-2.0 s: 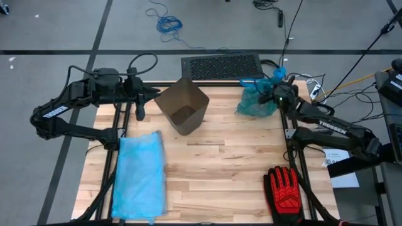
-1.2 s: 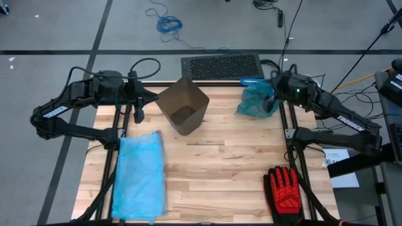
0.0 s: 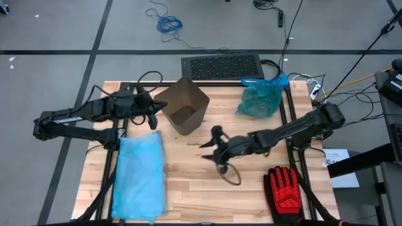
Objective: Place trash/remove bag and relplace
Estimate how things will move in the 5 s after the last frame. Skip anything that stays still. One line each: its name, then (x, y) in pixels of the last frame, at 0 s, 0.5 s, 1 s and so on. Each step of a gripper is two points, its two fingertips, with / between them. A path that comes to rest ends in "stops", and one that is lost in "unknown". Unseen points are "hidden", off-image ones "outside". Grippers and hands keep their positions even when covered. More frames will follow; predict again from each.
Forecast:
light blue plastic bag: (140, 177) (140, 177) (140, 177) (140, 177) (148, 178) (163, 174) (183, 151) (198, 102) (201, 80) (205, 64) (215, 71)
robot's left gripper: (168, 104)/(168, 104) (170, 105)/(170, 105) (171, 105)/(171, 105) (171, 105)/(171, 105) (172, 104)/(172, 104) (165, 107)/(165, 107) (160, 122)/(160, 122) (162, 122)/(161, 126) (167, 115)/(166, 119) (172, 117)/(172, 120) (172, 114)/(172, 118)
robot's right gripper: (201, 156)/(200, 147) (178, 171)/(174, 162) (168, 178)/(164, 170) (162, 180)/(160, 177) (160, 173)/(160, 173) (168, 157)/(168, 157) (192, 108)/(192, 108) (218, 40)/(218, 40) (239, 13)/(239, 13) (227, 13)/(227, 13) (244, 13)/(244, 13)

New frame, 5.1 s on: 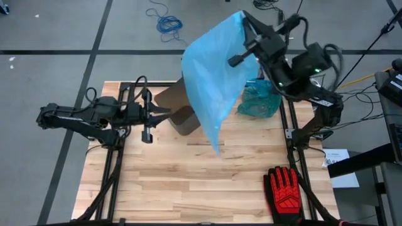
light blue plastic bag: (217, 73) (212, 63) (207, 60) (203, 58) (198, 57) (194, 60) (189, 68) (187, 79) (184, 88) (186, 90) (190, 95)
dark brown trash bin: (182, 106) (182, 106) (182, 106) (182, 106) (182, 106) (182, 107) (182, 110) (182, 112) (182, 113) (182, 113) (186, 115)
robot's left gripper: (172, 111)/(173, 115) (173, 110)/(173, 113) (189, 125)/(189, 128) (211, 122)/(211, 125) (201, 106)/(201, 106) (187, 103)/(187, 103) (186, 110)/(186, 110) (185, 120)/(185, 120) (156, 93)/(156, 93) (166, 83)/(166, 83) (183, 102)/(183, 102)
robot's right gripper: (241, 12)/(241, 12) outside outside outside (209, 2)/(209, 2) (205, 7)/(205, 7) (197, 19)/(197, 19) (189, 38)/(189, 38) (188, 64)/(188, 64) (189, 68)/(189, 68) (195, 70)/(195, 70)

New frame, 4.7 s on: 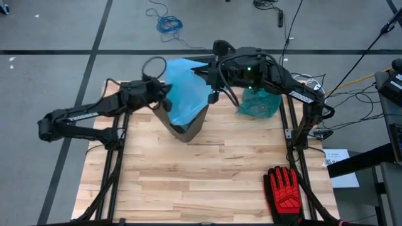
light blue plastic bag: (188, 90) (191, 99) (191, 100) (191, 100) (195, 102) (198, 103) (197, 103) (193, 102) (191, 100) stops
robot's left gripper: (173, 85)/(173, 85) (186, 112)/(186, 112) (173, 96)/(173, 96) (160, 81)/(160, 81) (182, 92)/(182, 92) (189, 114)/(189, 114) (184, 108)/(184, 108) (179, 107)/(179, 107) (177, 107)/(177, 107) (170, 110)/(170, 110) (177, 111)/(177, 111)
robot's right gripper: (192, 69)/(192, 69) (195, 73)/(195, 73) (195, 75)/(195, 75) (195, 74)/(195, 74) (195, 74)/(195, 74) (194, 81)/(194, 81) (187, 91)/(187, 91) (178, 82)/(178, 82) (164, 93)/(164, 93) (163, 91)/(163, 91) (162, 90)/(162, 90)

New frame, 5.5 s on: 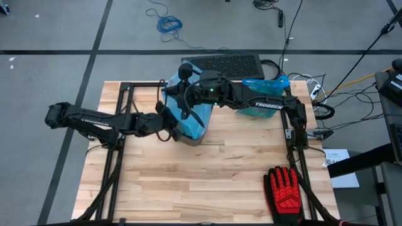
light blue plastic bag: (188, 100) (187, 102) (187, 102) (183, 101) (181, 101) (180, 101) (182, 103) (183, 106) stops
dark brown trash bin: (186, 117) (186, 119) (185, 119) (182, 119) (179, 119) stops
robot's left gripper: (186, 117)/(186, 117) (179, 118)/(179, 118) (191, 132)/(191, 132) (190, 121)/(190, 121) (188, 121)/(188, 121) (187, 123)/(187, 123) (175, 143)/(175, 143) (155, 120)/(155, 120) (160, 105)/(160, 105) (178, 111)/(178, 111) (179, 113)/(179, 113)
robot's right gripper: (162, 90)/(162, 90) (165, 85)/(165, 85) (165, 82)/(165, 82) (164, 88)/(164, 88) (168, 96)/(168, 96) (165, 112)/(165, 112) (168, 124)/(168, 124) (175, 146)/(175, 146) (175, 150)/(175, 150) (179, 149)/(179, 149) (180, 138)/(180, 138)

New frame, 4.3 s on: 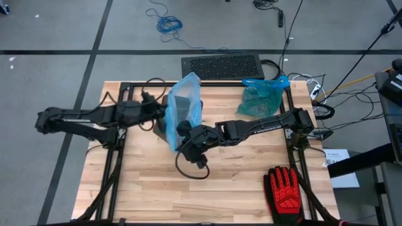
robot's left gripper: (174, 106)/(174, 106) (179, 114)/(179, 114) (179, 115)/(179, 115) (170, 119)/(170, 119) (181, 129)/(181, 129) (173, 121)/(173, 121) (164, 127)/(165, 129) (165, 112)/(165, 118) (172, 97)/(172, 103) (178, 100)/(178, 105) (178, 104)/(177, 109)
robot's right gripper: (176, 150)/(176, 150) (181, 144)/(181, 144) (179, 133)/(179, 133) (179, 132)/(179, 132) (179, 130)/(179, 130) (180, 131)/(180, 131) (181, 132)/(181, 132) (182, 133)/(182, 133) (185, 136)/(185, 136) stops

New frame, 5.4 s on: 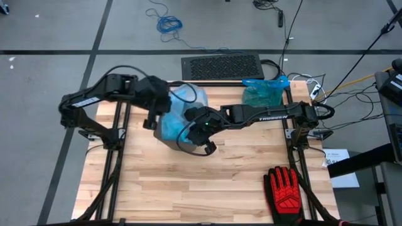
light blue plastic bag: (183, 112) (180, 112) (177, 113) stops
robot's left gripper: (170, 110)/(170, 110) (162, 121)/(162, 121) (154, 128)/(154, 128) (154, 135)/(154, 135) (155, 138)/(155, 138) (156, 139)/(156, 139) (156, 140)/(156, 140) (156, 140)/(156, 140) (157, 137)/(157, 137) (156, 138)/(159, 144) (160, 128)/(163, 134)
robot's right gripper: (186, 138)/(186, 138) (183, 135)/(183, 135) (186, 137)/(186, 137) (187, 138)/(187, 138) (191, 143)/(191, 143) (193, 143)/(192, 140) (198, 143)/(195, 131) (190, 134)/(190, 133) (193, 143)/(193, 143) stops

